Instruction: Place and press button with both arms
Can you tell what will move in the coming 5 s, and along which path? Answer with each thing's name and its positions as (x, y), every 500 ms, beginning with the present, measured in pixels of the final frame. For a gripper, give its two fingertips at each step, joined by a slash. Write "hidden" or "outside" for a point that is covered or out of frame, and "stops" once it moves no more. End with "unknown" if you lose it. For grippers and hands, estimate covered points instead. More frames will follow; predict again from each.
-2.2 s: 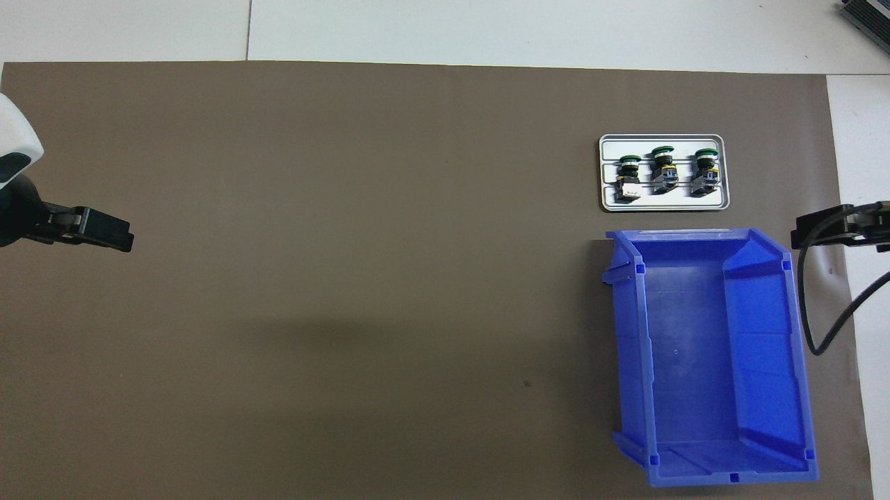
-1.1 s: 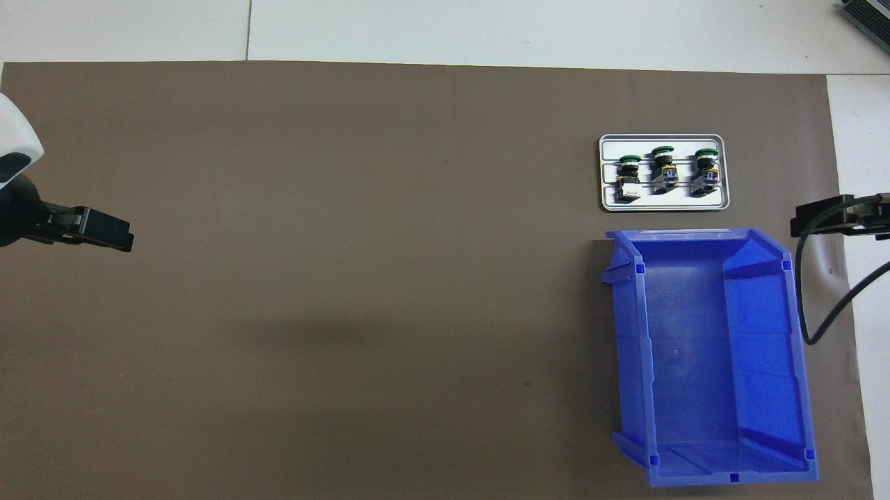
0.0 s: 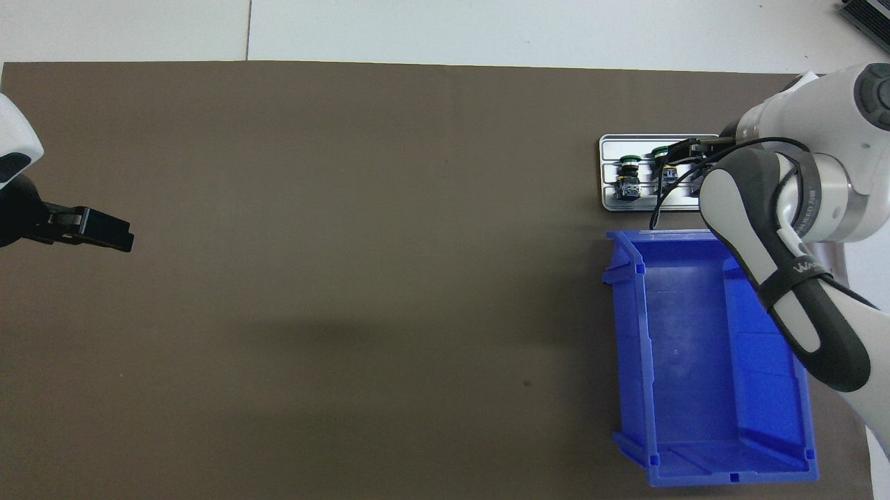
green-capped push button: (665, 169) (665, 169) (665, 169) (665, 169) (668, 143) (584, 132) hidden (402, 240) (401, 250) hidden hidden
robot's right gripper: (725, 162)/(673, 161) (698, 162)/(652, 163) (685, 166)/(645, 168) (669, 172)/(653, 172) (682, 138)/(665, 136) (603, 128)/(589, 115) (481, 182)/(474, 163) (412, 244)/(410, 226) (398, 264)/(397, 247) (400, 279)/(395, 244) (438, 234)/(417, 184)

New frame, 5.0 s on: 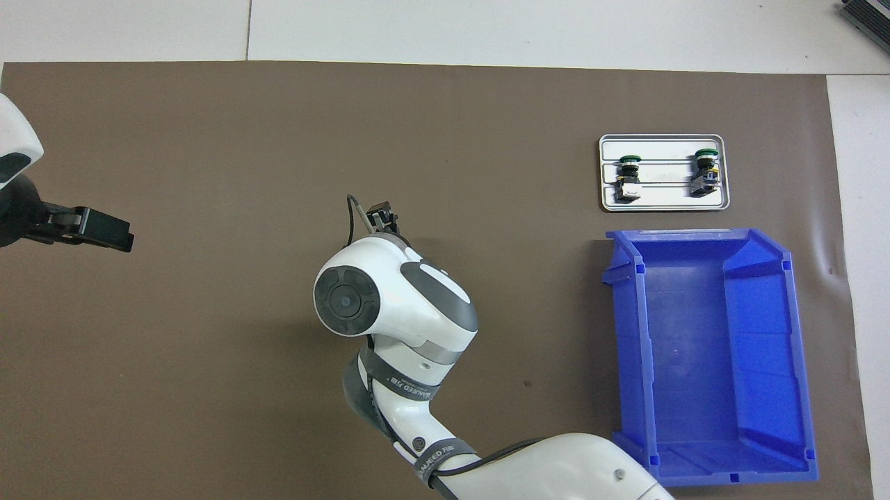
robot's left gripper: (123, 241)/(48, 235) (123, 241)/(48, 235) (123, 241)/(48, 235) (123, 241)/(48, 235) (136, 241)/(63, 230) (218, 225)/(159, 185) (311, 230)/(279, 176) (351, 228)/(329, 174) (372, 243)/(356, 191) (402, 257)/(389, 209) (414, 271)/(402, 225)
robot's right gripper: (443, 230)/(421, 179) (596, 179)/(548, 142) (758, 169)/(692, 150) (884, 210)/(803, 190) (854, 225)/(778, 218) (875, 234)/(794, 228) stops

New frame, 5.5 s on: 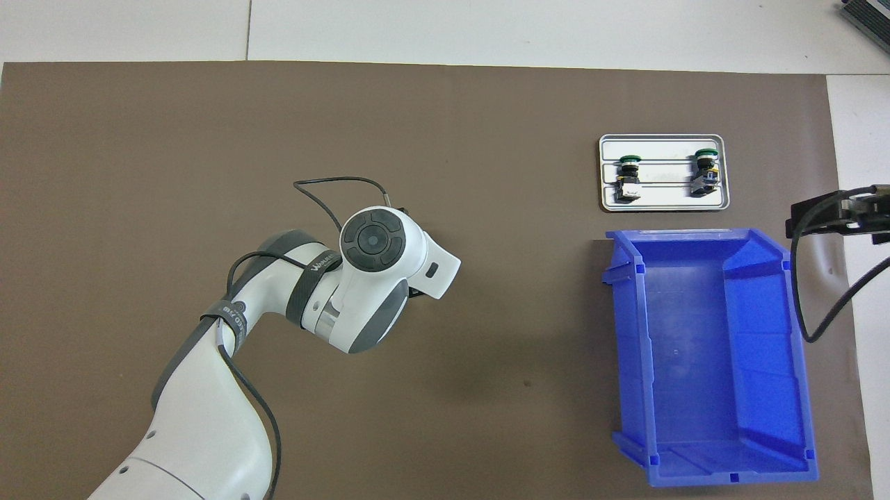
green-capped push button: hidden hidden hidden hidden (339, 207) (340, 225) (355, 234) (371, 248) (376, 259) (372, 263) (367, 266)
robot's left gripper: (419, 275)/(408, 231) (426, 273)/(421, 251) (417, 254)/(410, 234) (390, 224)/(378, 205) (356, 207)/(344, 191) (351, 225)/(340, 207) (366, 229)/(353, 212) (385, 246)/(372, 229) (386, 260)/(374, 243) (377, 263)/(354, 233) (352, 261)/(331, 229)

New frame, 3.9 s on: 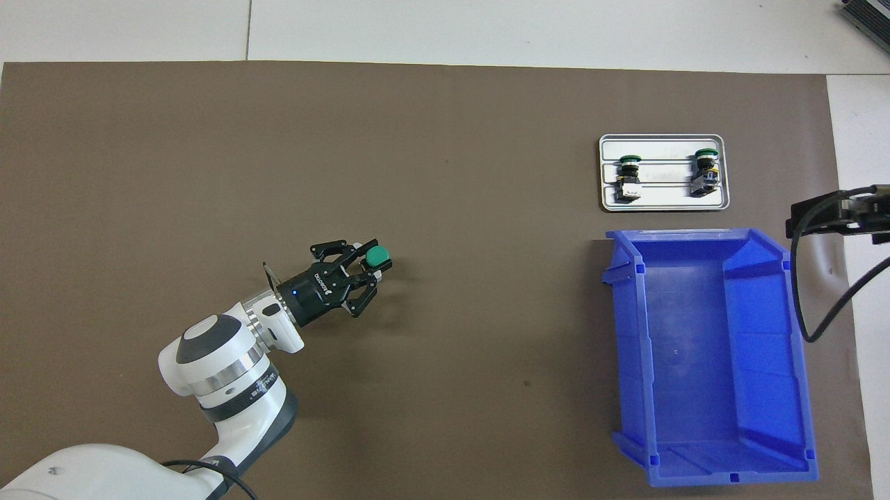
robot's left gripper: (387, 259)/(375, 242) (384, 267)/(362, 238) (361, 262)/(340, 230) (338, 257)/(321, 225) (326, 244)/(309, 217) (328, 237)/(308, 219) (334, 244)/(320, 239) (340, 251)/(339, 251) (356, 256)/(355, 256) stops

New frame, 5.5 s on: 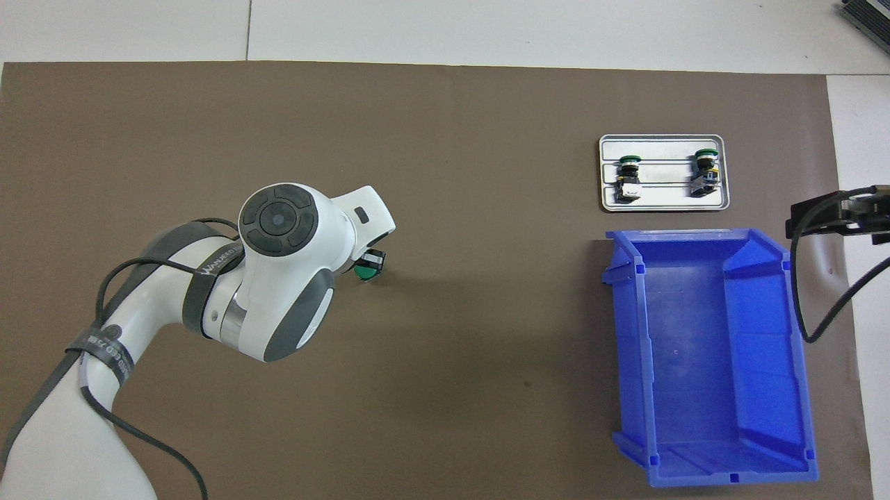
robot's left gripper: (352, 254)/(351, 254) (305, 229)/(301, 228) (262, 241)/(215, 229) (163, 224)/(100, 219) (99, 212)/(23, 207) (83, 212)/(4, 207) (79, 237)/outside (83, 234)/(3, 229) (78, 234)/outside (83, 242)/(2, 236) (72, 243)/outside

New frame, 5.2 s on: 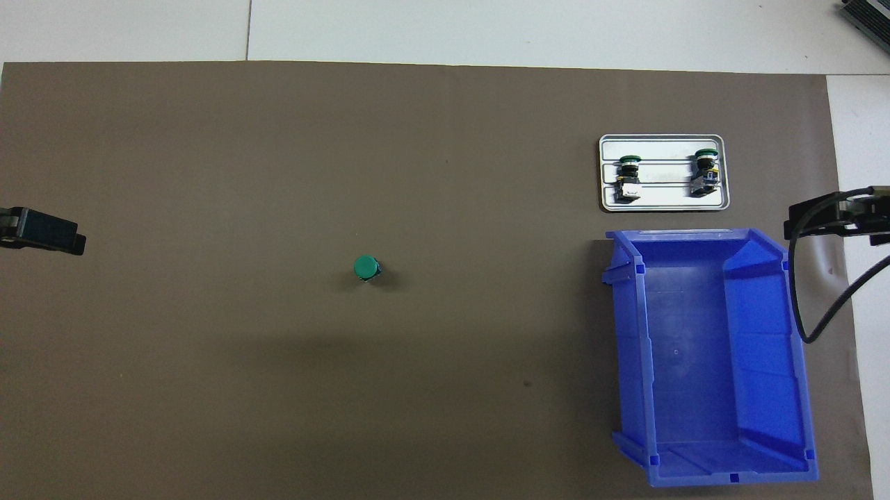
robot's right gripper: (872, 236)/(791, 231) (872, 236)/(791, 230) (871, 235)/(790, 230) (721, 218)/(647, 216) (475, 228)/(415, 222) (400, 241)/(347, 243) (391, 252)/(340, 256) (392, 269)/(344, 274) (384, 269)/(350, 272) (382, 268)/(350, 272) (382, 264)/(360, 266)

